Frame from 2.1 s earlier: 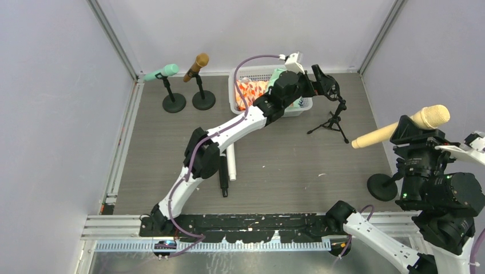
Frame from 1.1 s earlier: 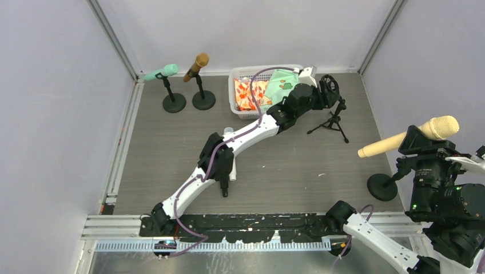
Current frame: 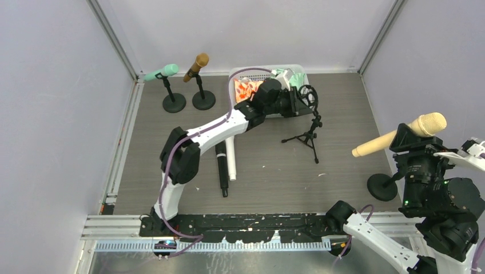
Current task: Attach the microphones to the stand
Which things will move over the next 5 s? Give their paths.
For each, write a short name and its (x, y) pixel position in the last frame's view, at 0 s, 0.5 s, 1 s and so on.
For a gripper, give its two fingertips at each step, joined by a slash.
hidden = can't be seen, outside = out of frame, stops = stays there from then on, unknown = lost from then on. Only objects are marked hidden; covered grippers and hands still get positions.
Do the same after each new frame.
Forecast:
black tripod stand with shock mount: (307, 122) (281, 136) (275, 137) stops
beige microphone: (403, 134) (362, 120) (319, 104) (295, 94) (290, 98) (282, 108) (271, 116) stops
robot's left gripper: (309, 112)/(312, 111) (278, 127)/(281, 127) (268, 128)/(274, 129) (266, 128)/(272, 129) (266, 126)/(270, 126) (267, 126)/(269, 126) (267, 125)/(270, 125) (261, 122)/(266, 122) (248, 121)/(254, 123) (243, 122)/(249, 124) (230, 119)/(237, 121)
robot's right gripper: (402, 123)/(413, 129) (359, 110)/(369, 112) (312, 95)/(322, 94) (293, 85)/(302, 84) (287, 93)/(296, 92) (278, 109)/(286, 106) (276, 123)/(293, 116) (276, 136)/(293, 128) (273, 133)/(284, 128) stops

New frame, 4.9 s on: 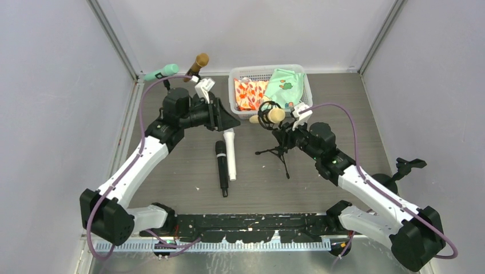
black tripod stand with shock mount: (274, 137) (266, 133) (239, 126) (201, 120) (176, 118) (172, 116) stops
beige microphone: (270, 117) (264, 109) (233, 101) (188, 97) (161, 97) (158, 94) stops
robot's left gripper: (232, 120)/(239, 122) (202, 109)/(213, 111) (162, 116)/(176, 113) (106, 122)/(123, 113) (106, 123)/(124, 114) (109, 123)/(130, 114) (133, 113)/(157, 107) (230, 105)/(253, 106) (258, 104)/(281, 101) (256, 107)/(279, 104) (254, 106)/(277, 104)
robot's right gripper: (274, 131)/(280, 127) (273, 122)/(275, 121) (240, 116)/(243, 114) (193, 108)/(196, 105) (170, 111)/(172, 108) (163, 112)/(170, 103) (188, 113)/(201, 100) (288, 99)/(310, 105) (376, 110)/(394, 133) (402, 127)/(417, 154) (397, 130)/(412, 156)

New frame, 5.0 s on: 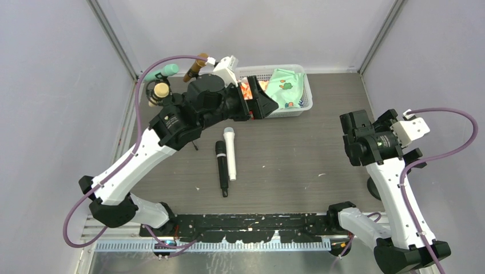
black round-base stand with clip: (393, 180) (393, 180) (393, 180) (392, 179) (390, 176) (392, 173) (393, 168) (362, 153) (307, 143) (267, 140) (264, 139)
robot's left gripper: (254, 106)/(277, 104) (250, 111)/(274, 111) (254, 113)/(278, 116) (254, 113)/(278, 118) (253, 110)/(277, 115) (254, 111)/(278, 117) (250, 112)/(273, 118) (223, 107)/(246, 109) (208, 121)/(231, 119) (198, 144)/(219, 139) (200, 161)/(220, 157)
robot's right gripper: (396, 129)/(412, 155) (406, 131)/(420, 157) (417, 156)/(424, 182) (402, 153)/(409, 177) (404, 147)/(412, 171) (409, 146)/(415, 165) (412, 153)/(413, 155) (388, 137)/(390, 140) (317, 121)/(321, 122) (266, 120)/(270, 119) (258, 118)/(274, 112)

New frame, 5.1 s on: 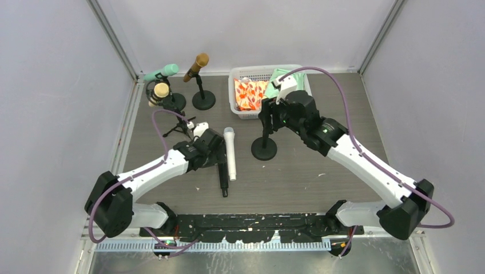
black microphone: (223, 168) (222, 169) (219, 170) (219, 154) (222, 134) (234, 131) (236, 130) (250, 106) (288, 85) (329, 80) (336, 93)
robot's left gripper: (202, 162)/(221, 158) (209, 165)/(225, 161) (214, 167)/(223, 166) (207, 161)/(215, 160) (225, 127)/(232, 130) (236, 129)/(242, 132) (238, 126)/(244, 129) (231, 123)/(250, 131) (241, 121)/(263, 126) (258, 119)/(282, 123) (261, 122)/(276, 125)
robot's right gripper: (260, 115)/(276, 109) (268, 111)/(285, 106) (274, 115)/(291, 109) (277, 112)/(294, 107) (240, 109)/(254, 108) (230, 113)/(242, 111) (228, 117)/(237, 115) (236, 107)/(244, 106) (295, 58)/(305, 62) (328, 70)/(341, 73) (333, 80)/(346, 83)

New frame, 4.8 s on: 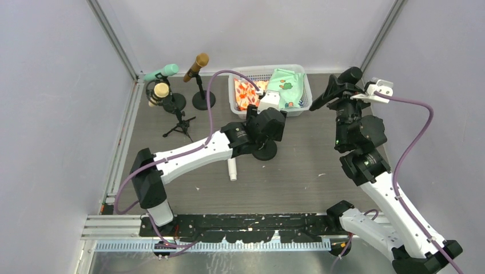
black microphone: (336, 88) (336, 98) (335, 103) (334, 106) (335, 107) (334, 110) (331, 112) (328, 114) (309, 111) (292, 108) (273, 112)
robot's left gripper: (259, 123)/(278, 127) (266, 122)/(272, 123) (255, 119)/(271, 125) (260, 118)/(281, 123) (263, 117)/(283, 118) (267, 116)/(273, 117) (272, 120)/(274, 123) (268, 124)/(276, 143) (256, 121)/(270, 139) (251, 116)/(268, 132) (253, 116)/(267, 131)
robot's right gripper: (333, 75)/(347, 79) (331, 86)/(344, 88) (329, 92)/(343, 94) (329, 94)/(343, 95) (329, 95)/(342, 97) (331, 96)/(345, 98) (331, 101)/(344, 102) (319, 103)/(332, 101) (298, 104)/(310, 98) (280, 107)/(289, 97) (266, 112)/(272, 101)

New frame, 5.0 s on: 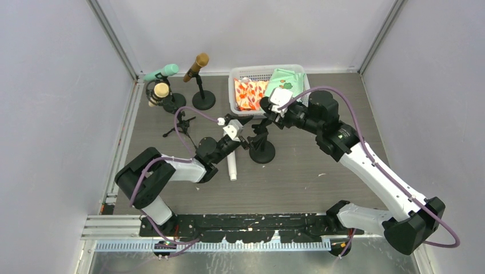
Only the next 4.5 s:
black microphone: (273, 112) (269, 114) (266, 116) (265, 117) (265, 118) stops
robot's left gripper: (253, 116)/(267, 131) (257, 121)/(266, 132) (258, 123)/(265, 131) (256, 119)/(267, 132) (261, 124)/(263, 127) (260, 123)/(264, 127) (259, 122)/(264, 128) (253, 115)/(267, 132) (242, 118)/(258, 133) (213, 128)/(233, 134)
robot's right gripper: (266, 113)/(271, 101) (262, 115)/(267, 103) (260, 118)/(264, 106) (260, 118)/(264, 106) (260, 118)/(264, 106) (258, 120)/(262, 108) (257, 123)/(261, 112) (258, 122)/(262, 111) (254, 120)/(264, 100) (262, 121)/(277, 101)

